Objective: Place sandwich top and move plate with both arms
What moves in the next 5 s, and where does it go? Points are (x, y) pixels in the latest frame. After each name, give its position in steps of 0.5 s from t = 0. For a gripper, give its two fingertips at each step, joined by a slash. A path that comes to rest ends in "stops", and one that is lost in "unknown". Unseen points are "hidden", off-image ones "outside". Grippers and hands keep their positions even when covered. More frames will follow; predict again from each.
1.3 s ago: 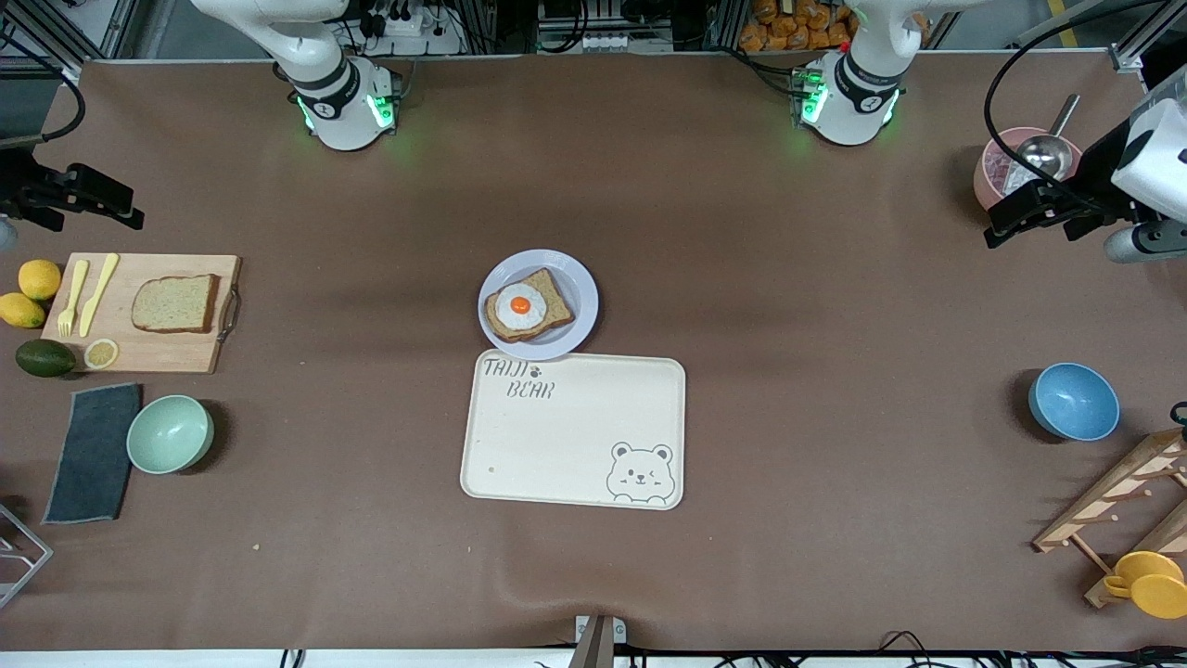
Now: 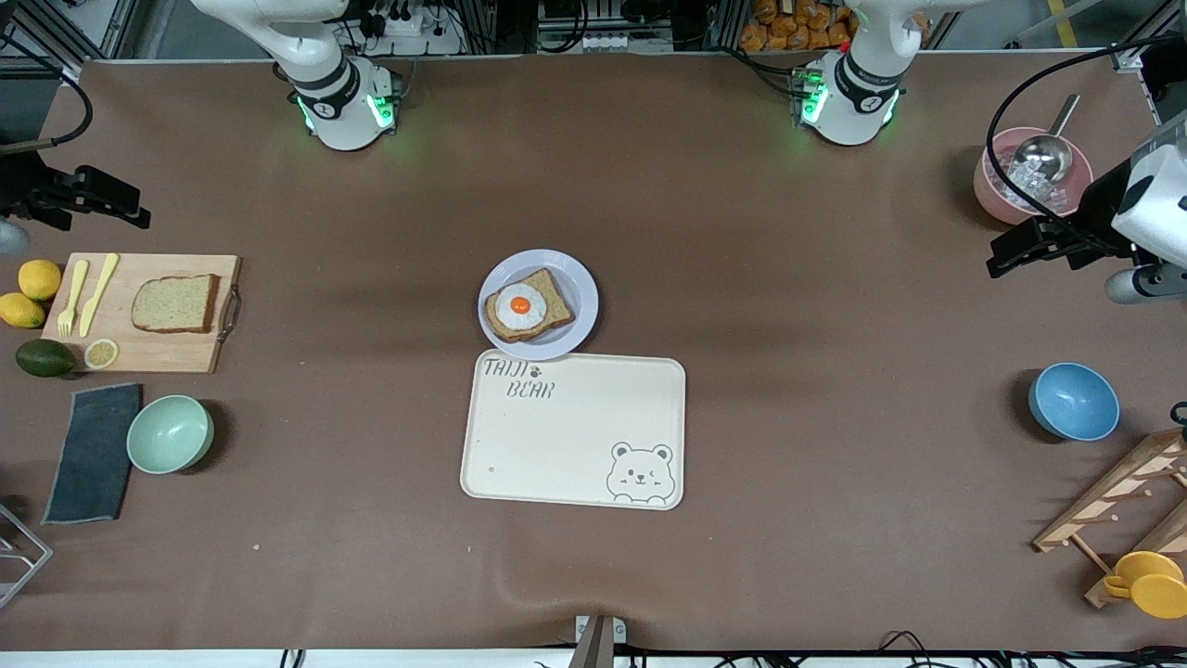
robot's right gripper: (73, 223)/(146, 221) (89, 224)/(159, 222) (93, 245)/(152, 252) (34, 272)/(88, 283) (68, 286)/(117, 290) (88, 287)/(136, 288) (98, 297)/(145, 295) (107, 299)/(153, 297) (106, 301)/(151, 300) (117, 302)/(158, 302) (119, 302)/(160, 301)

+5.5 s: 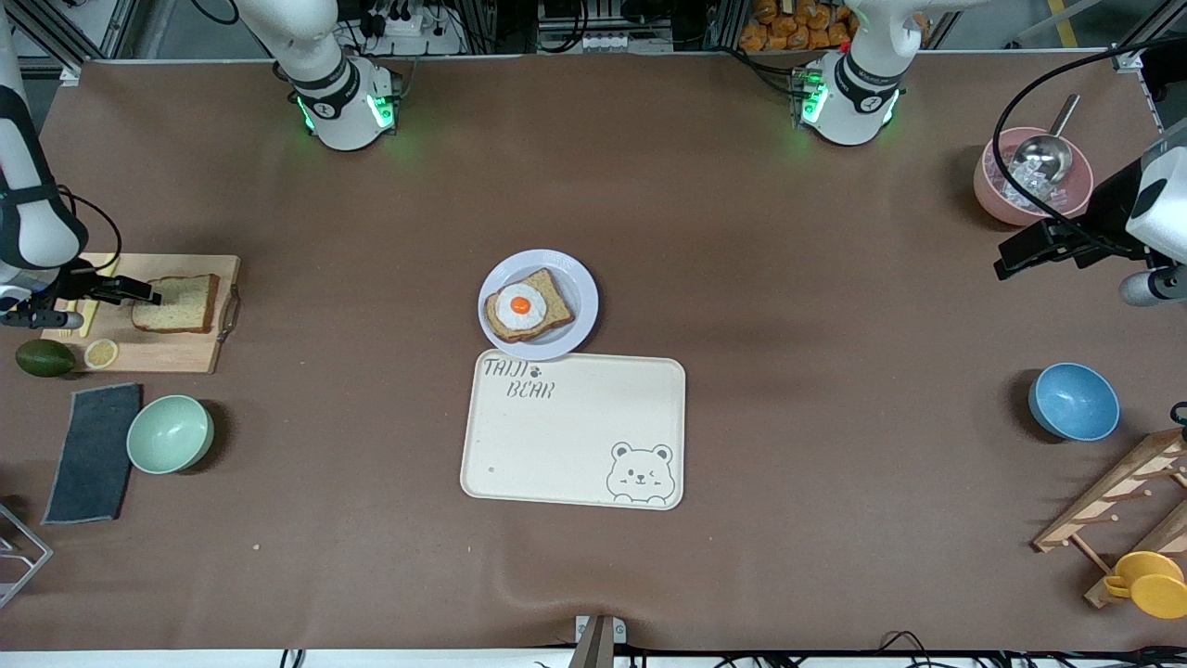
plain bread slice: (176, 302) (176, 302) (175, 305) (173, 305) (196, 296) (254, 306) (349, 323) (434, 312) (487, 289) (512, 278) (528, 277)
robot's right gripper: (118, 299)/(156, 299) (141, 301)/(155, 302) (141, 302)/(144, 302) (134, 298)/(137, 298) (150, 287)/(152, 287) (215, 300)/(217, 300) (314, 317)/(317, 318) (392, 296)/(395, 296) (453, 281)/(457, 281) (474, 274)/(478, 273) (495, 285)/(499, 283)

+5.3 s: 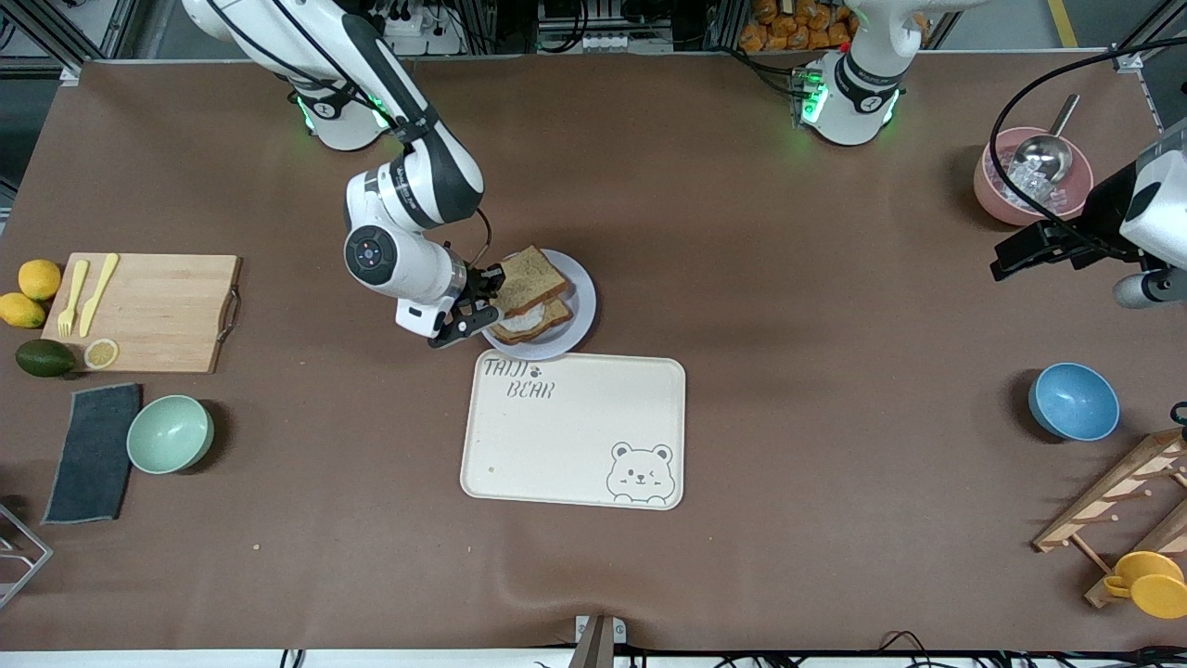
robot's left gripper: (997, 274)/(1069, 263) (997, 274)/(1069, 263) (997, 274)/(1069, 263) (997, 274)/(1069, 263) (996, 274)/(1068, 263) (987, 273)/(1059, 263) (928, 277)/(993, 273) (817, 291)/(869, 295) (725, 294)/(764, 307) (636, 281)/(671, 291) (611, 275)/(636, 289)
robot's right gripper: (489, 294)/(492, 292) (481, 305)/(485, 303) (462, 317)/(492, 304) (402, 329)/(448, 312) (236, 350)/(290, 339) (138, 296)/(203, 284) (69, 248)/(143, 238) (57, 248)/(135, 238) (50, 241)/(129, 232) (44, 225)/(123, 216) (44, 229)/(123, 221)

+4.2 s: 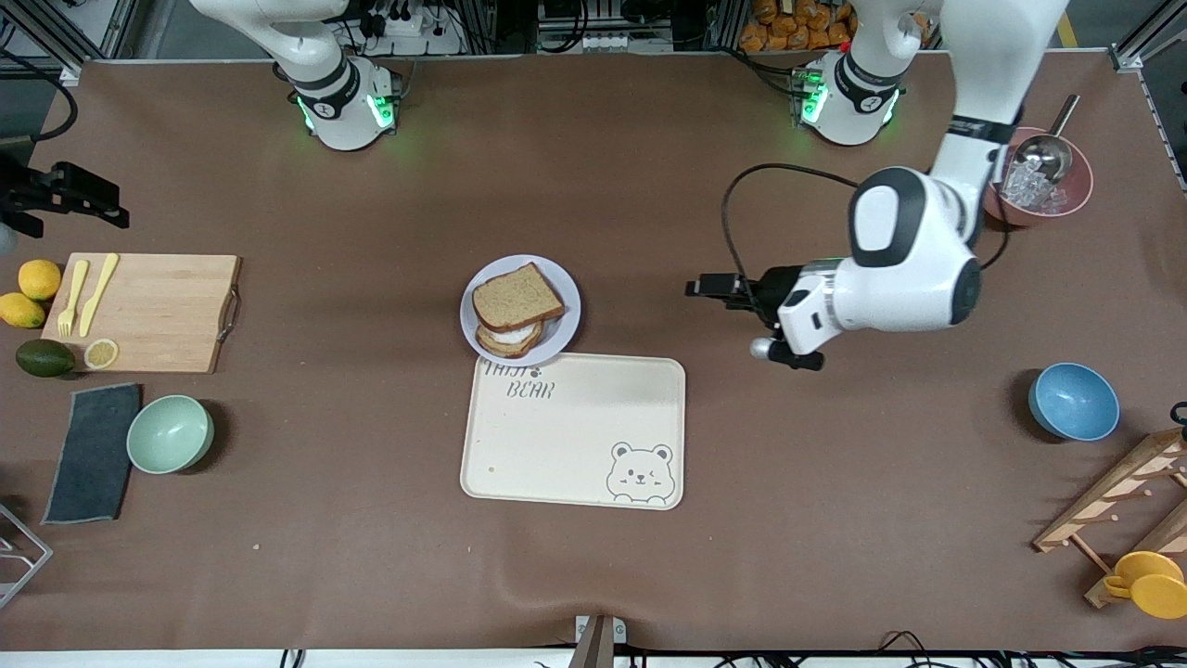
robot's left gripper: (687, 290)/(724, 301) (613, 269)/(647, 281) (605, 280)/(626, 295) (595, 287)/(612, 302) (584, 285)/(598, 299) (579, 289)/(591, 303) (572, 293)/(581, 305) (563, 297)/(569, 305) stops
robot's right gripper: (45, 229)/(124, 220) (45, 228)/(123, 220) (45, 230)/(123, 221) (58, 239)/(132, 229) (62, 240)/(136, 229) (39, 237)/(111, 229) outside/(47, 208) outside/(51, 209) stops

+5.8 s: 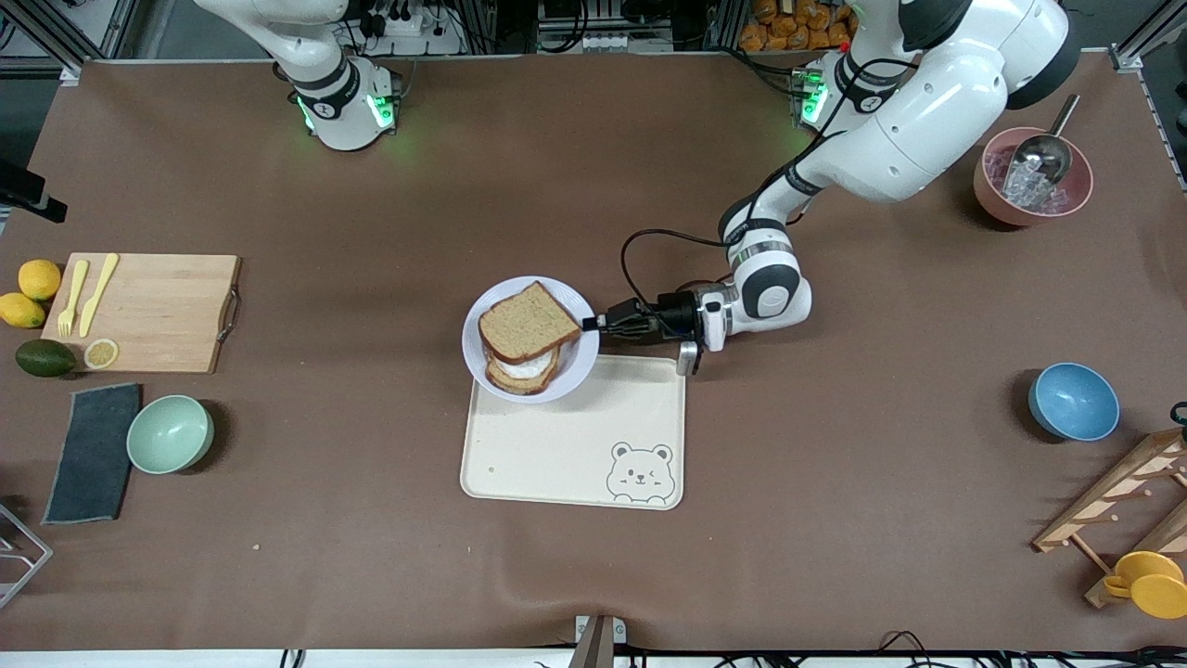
plain bread slice: (529, 323) (574, 354) (595, 379) (611, 394) (611, 397) (615, 405) stops
pale lavender round plate: (530, 340) (576, 371) (598, 396) (614, 410) stops
bread slice with fried egg: (523, 354) (570, 387) (593, 412) (609, 426) stops
robot's left gripper: (583, 325)/(583, 326) (627, 354)/(627, 355) (649, 376)/(649, 377) (666, 391)/(666, 391) (664, 392)/(664, 392) (668, 394)/(670, 396) (667, 389)/(670, 394) (677, 391)/(681, 395) (712, 396)/(718, 398) (758, 404)/(767, 405) (842, 394)/(863, 396)

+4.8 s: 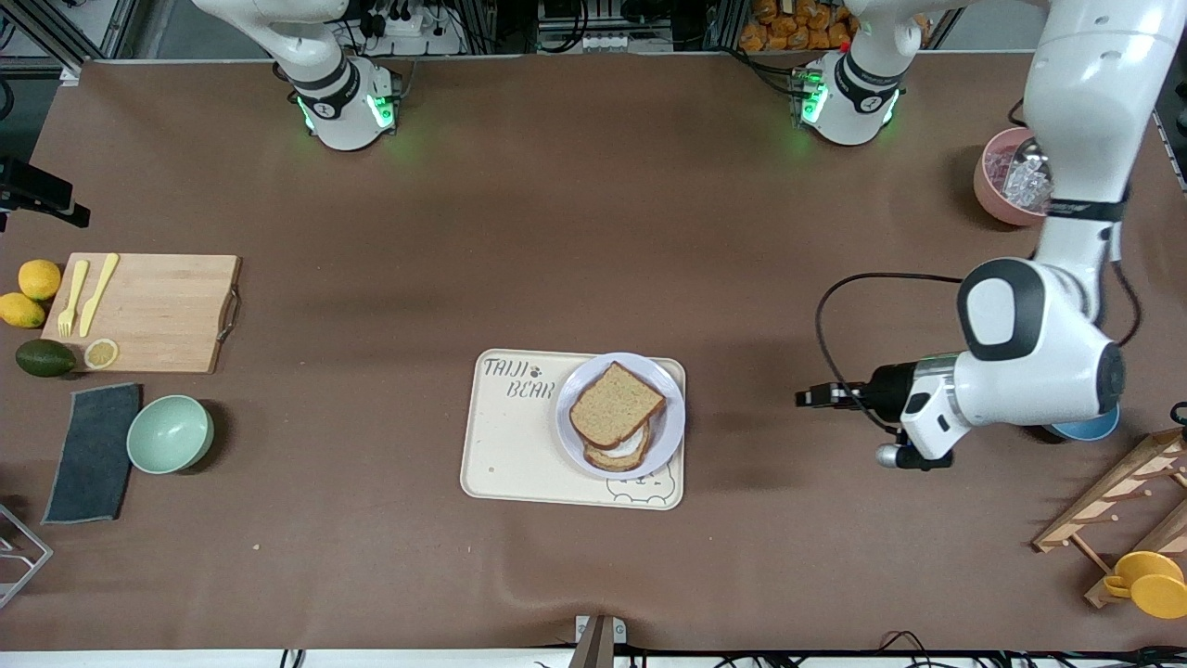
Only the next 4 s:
robot's left gripper: (799, 400)/(814, 401) (888, 380)/(923, 385) (959, 351)/(1032, 357) (1036, 288)/(1123, 286) (1025, 239)/(1107, 236) (1009, 237)/(1085, 231) (1002, 246)/(1077, 241) stops

